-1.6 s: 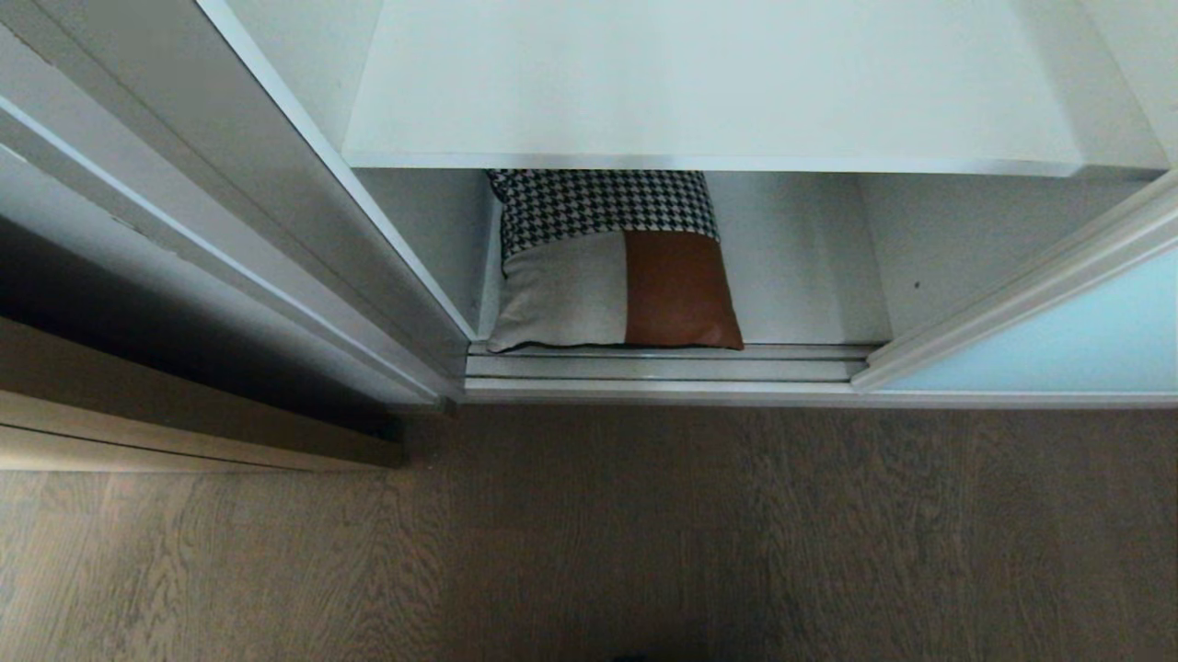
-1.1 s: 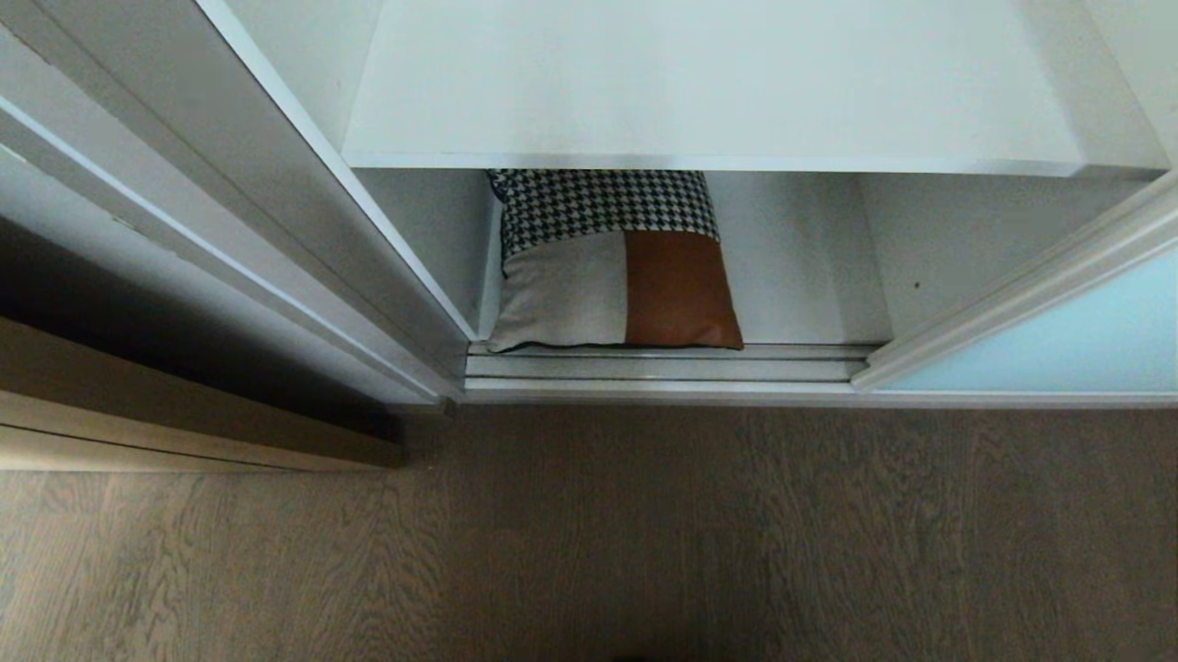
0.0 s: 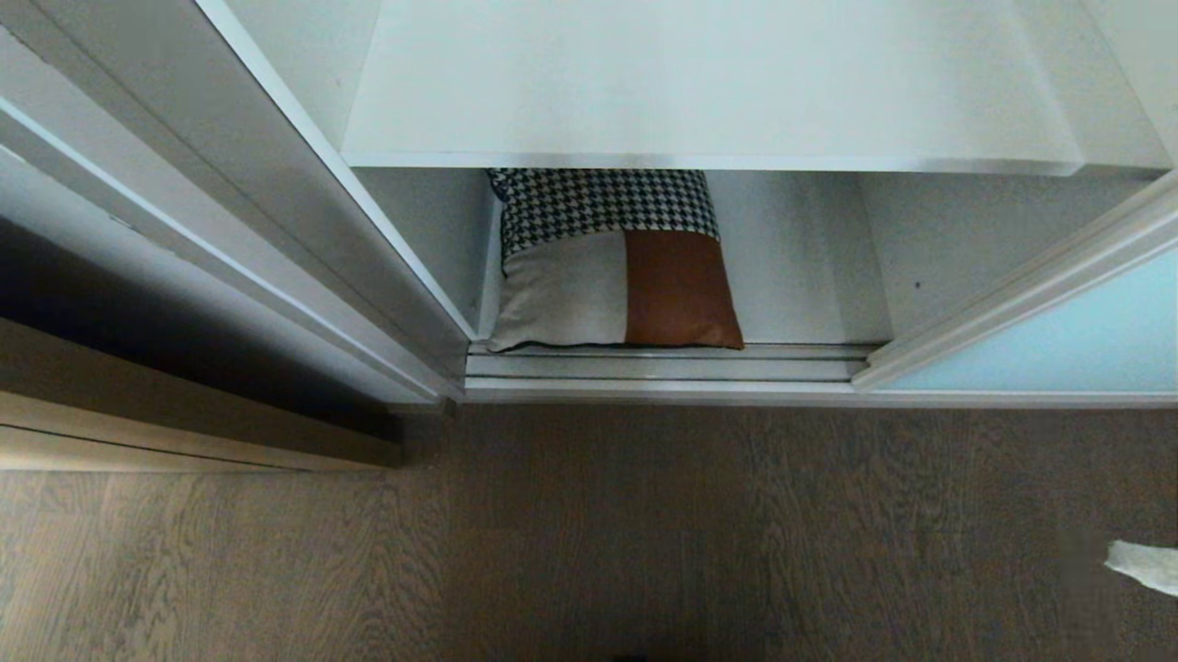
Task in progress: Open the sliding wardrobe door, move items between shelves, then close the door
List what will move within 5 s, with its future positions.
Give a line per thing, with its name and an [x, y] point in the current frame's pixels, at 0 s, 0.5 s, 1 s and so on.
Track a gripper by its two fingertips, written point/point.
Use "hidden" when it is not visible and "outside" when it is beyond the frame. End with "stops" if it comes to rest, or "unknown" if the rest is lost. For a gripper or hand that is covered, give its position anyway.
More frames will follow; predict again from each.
robot's right gripper: [1122, 535]/[1123, 534] [953, 542]/[954, 542] [835, 527]/[836, 527] [769, 506]/[770, 506] [752, 477]/[753, 477] [756, 484]/[757, 484] [728, 483]/[729, 483] [736, 409]/[737, 410] [729, 387]/[739, 389] [717, 373]/[748, 381] [710, 355]/[744, 367]

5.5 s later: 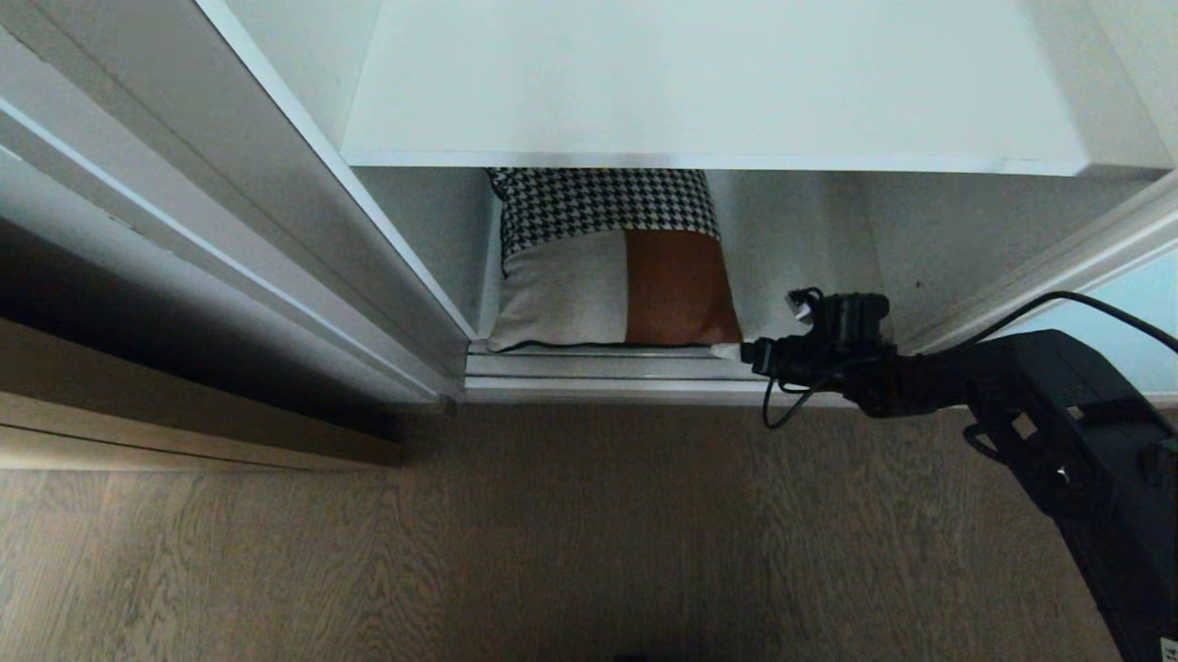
robot's right gripper: [704, 345]/[738, 356] [698, 347]/[732, 355] [699, 340]/[733, 347] [708, 340]/[743, 348] [716, 339]/[752, 346] [719, 336]/[755, 344] [724, 338]/[744, 344] [730, 345]/[731, 345] [732, 339]/[733, 339] [706, 347]/[707, 347] [706, 347]/[707, 348]

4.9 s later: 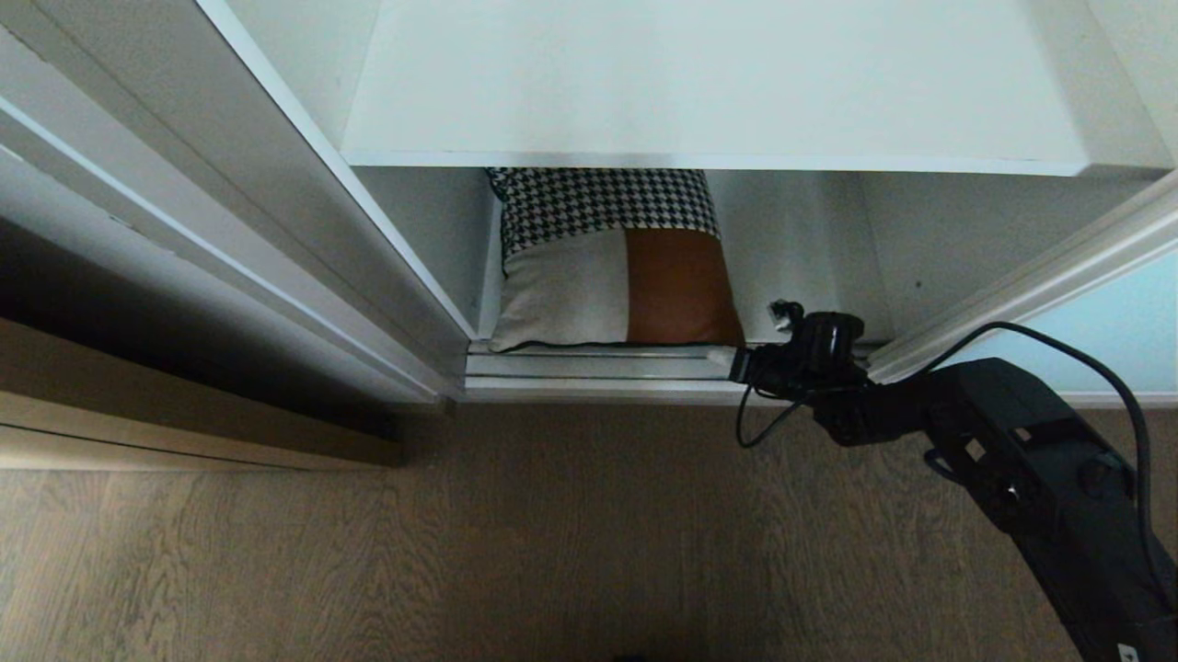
patchwork cushion with houndstooth, grey and brown panels: [611, 256] [611, 256] [611, 256] [611, 256] [611, 256] [612, 261] [616, 296] stops
robot's right gripper: [702, 350]/[703, 350] [721, 349]/[721, 349] [759, 360]/[760, 360] [787, 355]/[788, 355] [789, 364]/[790, 364] [791, 373]/[792, 373] [786, 376]/[787, 376] [780, 376]/[780, 376] [766, 379]/[786, 386] [744, 370]/[771, 381] [727, 371]/[755, 383]

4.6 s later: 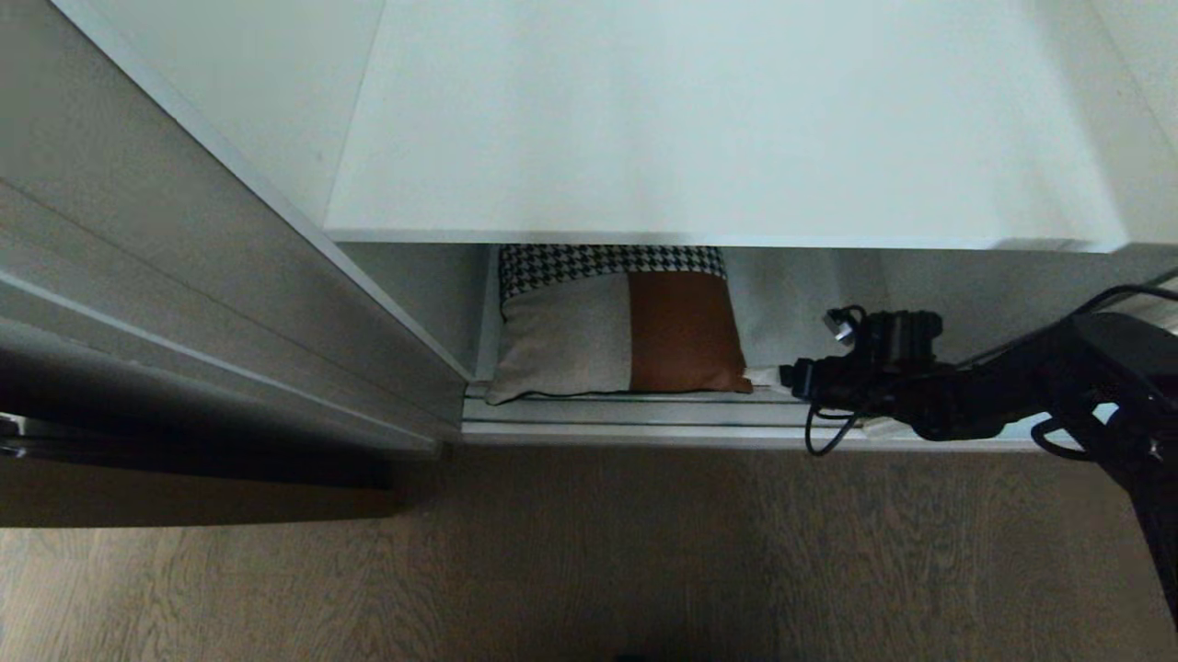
robot's right gripper: [739, 369]/[766, 381] [725, 372]/[754, 383] [711, 366]/[738, 381] [708, 354]/[732, 370] [708, 351]/[732, 367] [711, 339]/[730, 362] [708, 339]/[725, 365] [697, 351]/[715, 376] [684, 362]/[703, 386] [681, 374]/[691, 387] [694, 373]/[695, 375]

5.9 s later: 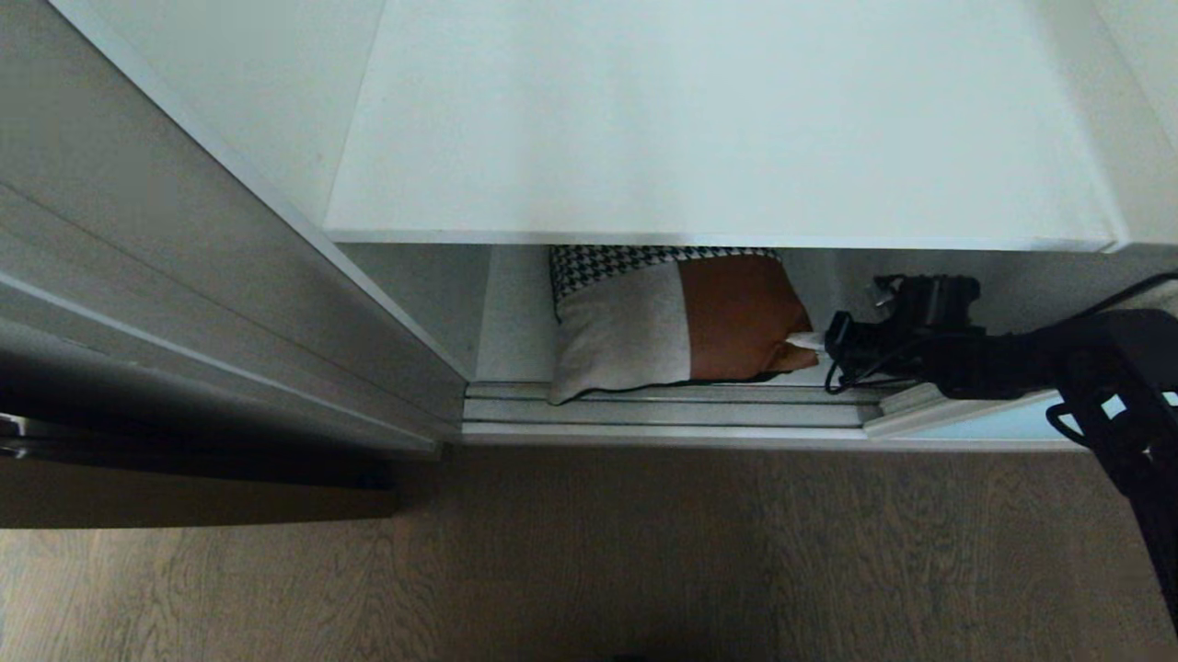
patchwork cushion with houndstooth, grey and brown panels: [674, 291] [691, 301] [702, 313] [714, 314] [725, 318] [730, 322] [723, 327] [722, 326] [734, 327] [742, 330] [748, 336]
robot's right gripper: [785, 334]/[786, 336] [802, 358]/[803, 359] [813, 382]/[815, 383] [832, 377]/[834, 379] [847, 380]/[849, 381] [851, 383]/[853, 384] [829, 393]/[831, 395] [829, 398]/[831, 400] [851, 398]/[854, 400] [863, 403]/[866, 404] [868, 411]/[870, 412]

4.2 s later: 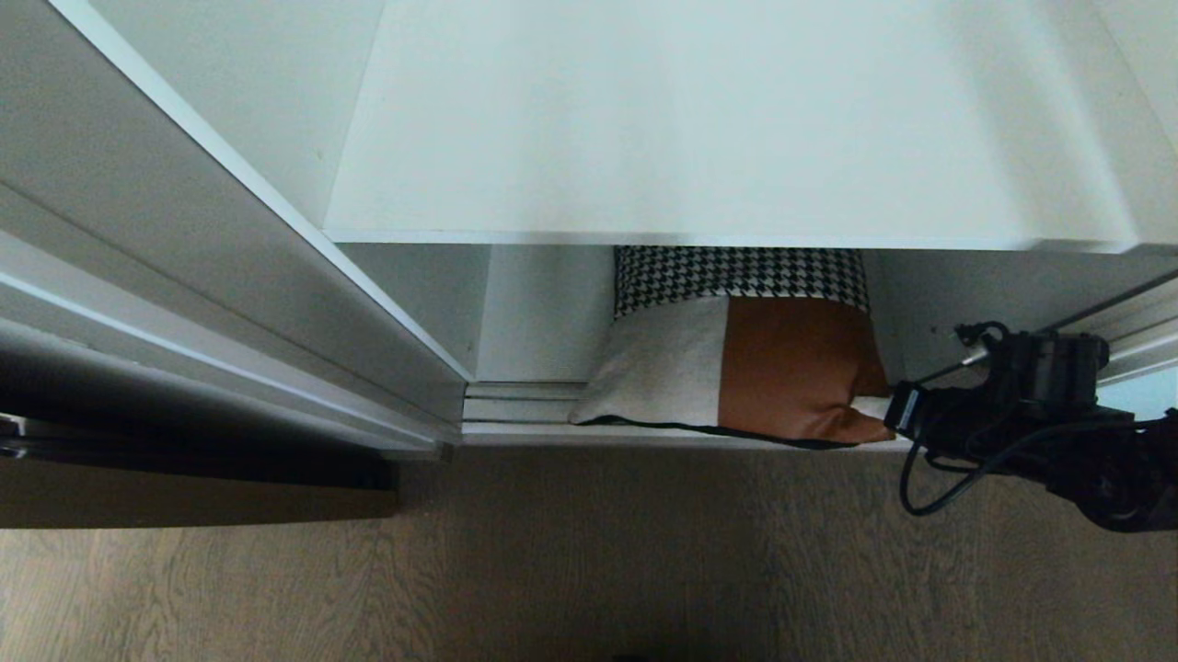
patchwork cushion with houndstooth, grey and brown panels: [738, 327] [744, 333] [751, 337] [753, 338] [753, 338] [753, 338] [753, 338] [753, 338] [755, 335] stops
robot's left gripper: outside outside outside outside outside [415, 622]/[417, 622] [483, 628]/[485, 628] [520, 650]/[521, 651] outside [525, 652]/[527, 653] [511, 636]/[513, 637]
robot's right gripper: [853, 400]/[856, 401] [866, 406]/[869, 408] [871, 411]/[873, 413] [873, 410]/[875, 412] [872, 408]/[874, 410] [870, 408]/[872, 410] [869, 410]/[871, 411] [869, 413]/[871, 414] [875, 406]/[877, 408] [885, 393]/[887, 395] [888, 400]/[891, 402]

